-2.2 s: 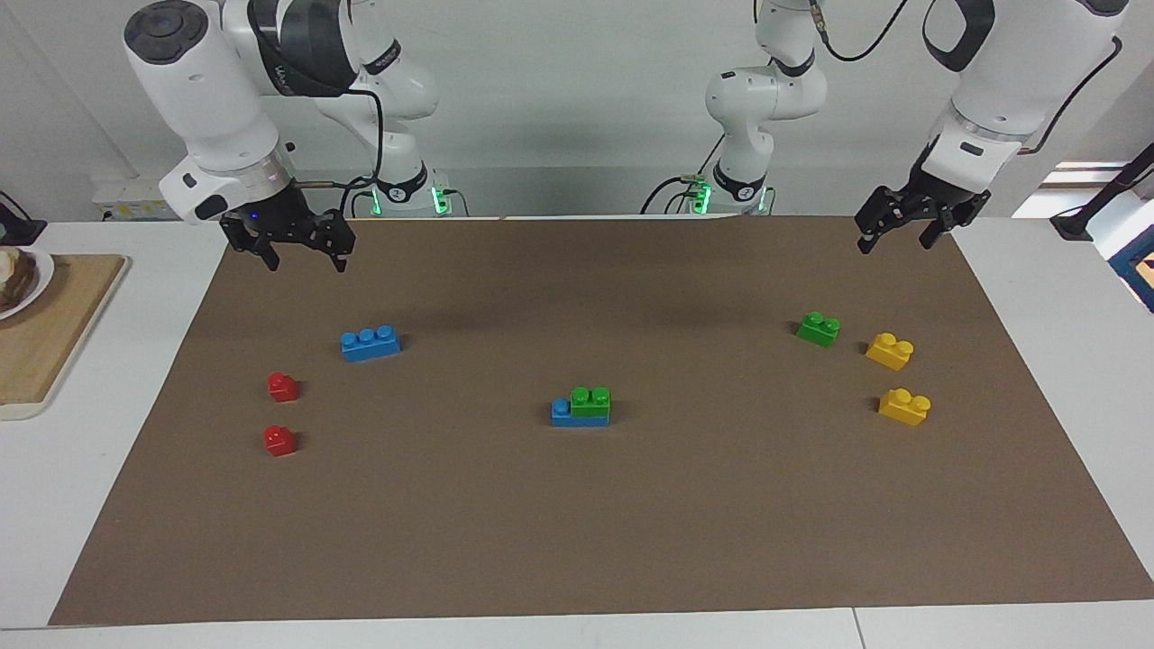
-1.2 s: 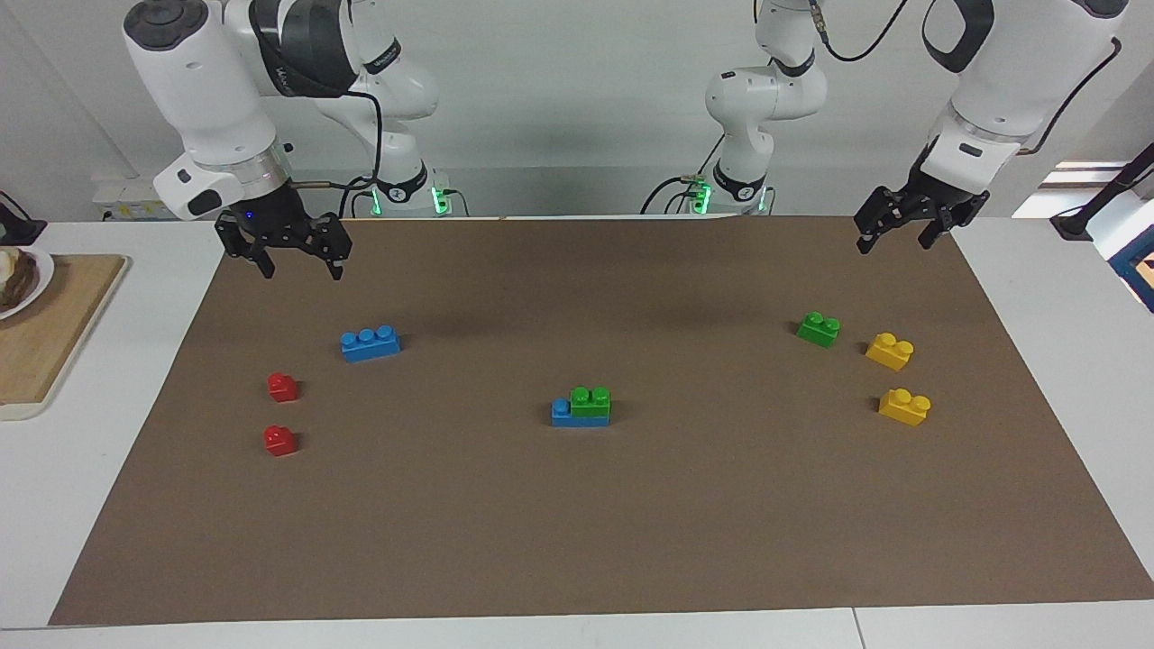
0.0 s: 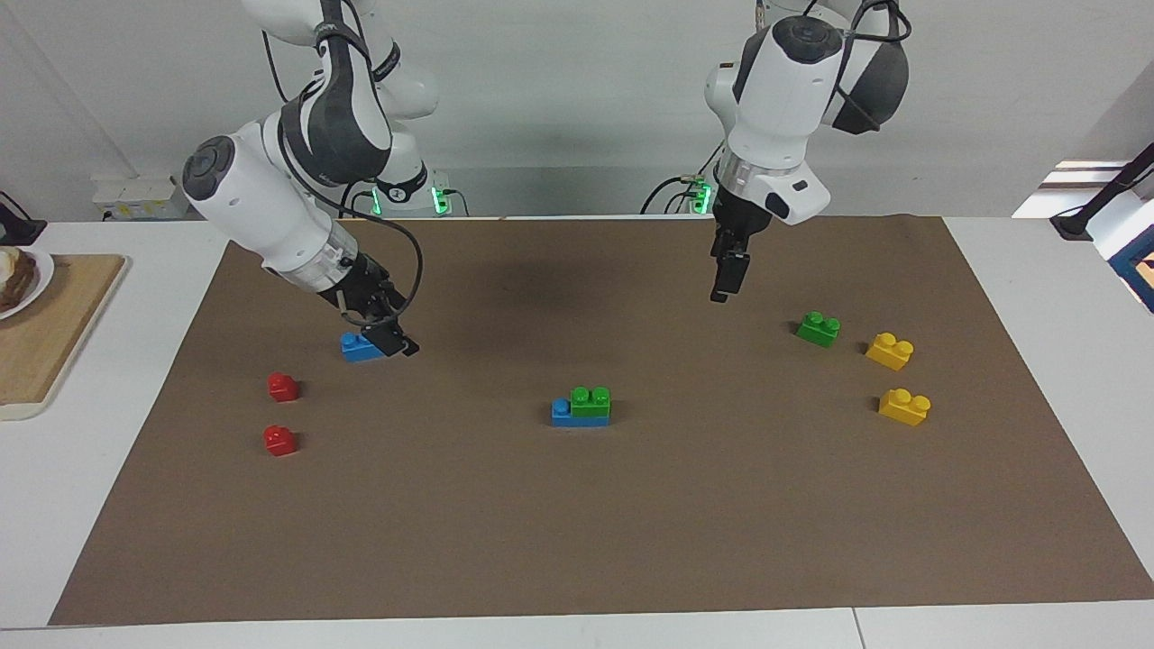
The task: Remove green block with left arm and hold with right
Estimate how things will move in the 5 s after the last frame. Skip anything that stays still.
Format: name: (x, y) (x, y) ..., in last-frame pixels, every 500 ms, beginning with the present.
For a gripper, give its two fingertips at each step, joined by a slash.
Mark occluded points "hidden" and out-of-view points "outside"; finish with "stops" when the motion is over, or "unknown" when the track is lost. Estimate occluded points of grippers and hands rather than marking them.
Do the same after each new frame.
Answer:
robot's left gripper: (719, 300)/(718, 259) (658, 359)/(651, 314) (626, 406)/(616, 359) (615, 419)/(603, 373) (610, 419)/(596, 375) stops
robot's right gripper: (403, 308)/(413, 350) (453, 327)/(453, 374) (500, 354)/(500, 398) (517, 362)/(519, 405) (527, 367)/(528, 410) (535, 371)/(537, 413) (539, 375)/(540, 417) (542, 381)/(543, 422) (544, 386)/(545, 427) (550, 390)/(552, 432) (552, 393)/(554, 435)

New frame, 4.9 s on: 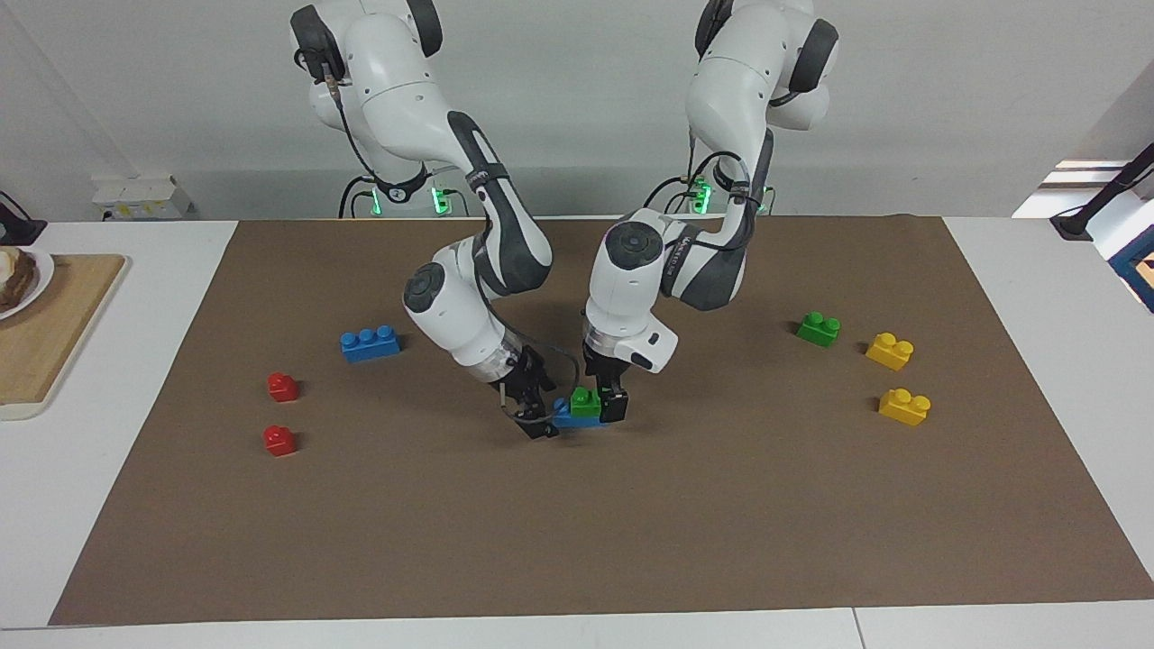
green block: (588, 402) (588, 402) (588, 401) (588, 395) (588, 395) (592, 389) (622, 362) (717, 348) (783, 360) (813, 371) (818, 386)
long blue block: (579, 413) (579, 413) (579, 412) (579, 411) (579, 411) (581, 411) (581, 411) (571, 414) (470, 418) (364, 413) (359, 421)
robot's left gripper: (606, 420)/(592, 378) (606, 421)/(591, 378) (606, 421)/(591, 379) (606, 422)/(591, 379) (605, 420)/(592, 383) (600, 411)/(595, 394) (643, 368)/(636, 352) (728, 363)/(727, 345) (801, 377)/(805, 362) (822, 387)/(827, 374) (825, 406)/(830, 393)
robot's right gripper: (551, 392)/(554, 434) (559, 393)/(562, 435) (562, 398)/(565, 435) (565, 411)/(566, 427) (565, 411)/(566, 427) (564, 412)/(565, 428) (564, 413)/(565, 428) (559, 418)/(561, 434) (438, 422)/(440, 440) (343, 414)/(342, 432) (349, 423)/(345, 442)

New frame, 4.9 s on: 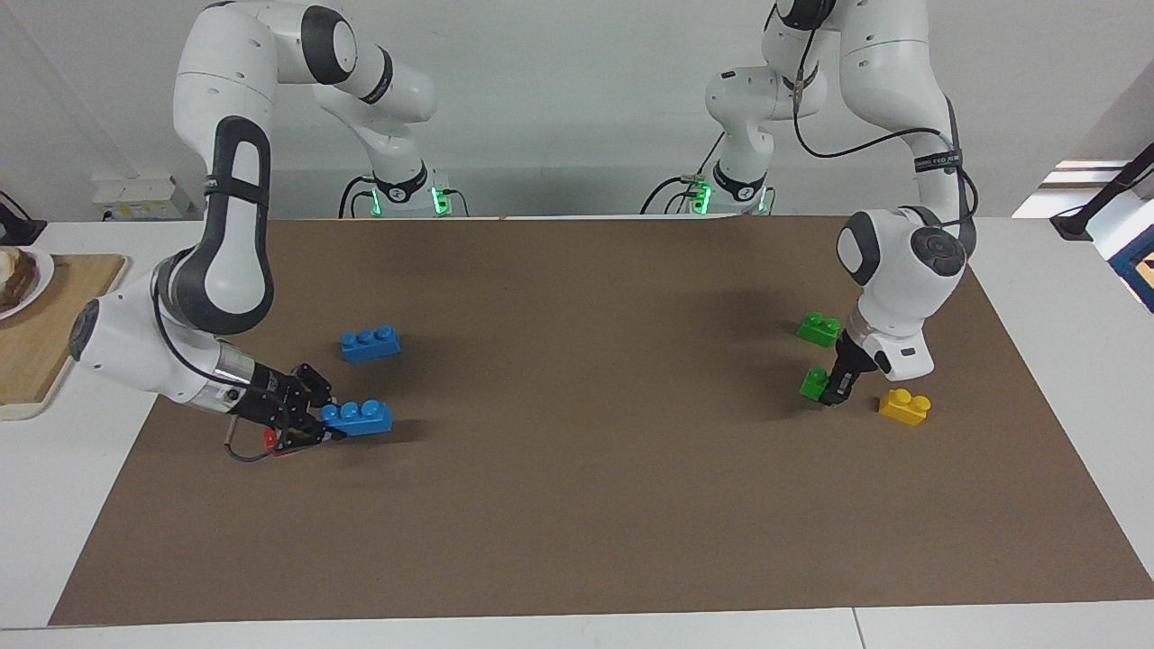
robot's left gripper: (826, 403)/(831, 390) (830, 410)/(835, 396) (829, 413)/(836, 397) (830, 419)/(845, 385) (851, 391)/(873, 359) (871, 342)/(917, 324) (875, 277)/(932, 270) (877, 262)/(936, 256) (873, 257)/(932, 252) stops
robot's right gripper: (347, 418)/(344, 437) (348, 425)/(345, 443) (352, 420)/(350, 438) (352, 420)/(350, 438) (356, 405)/(356, 438) (308, 376)/(312, 410) (269, 349)/(291, 377) (251, 306)/(298, 312) (271, 286)/(333, 284) (266, 266)/(331, 259) (269, 259)/(334, 253)

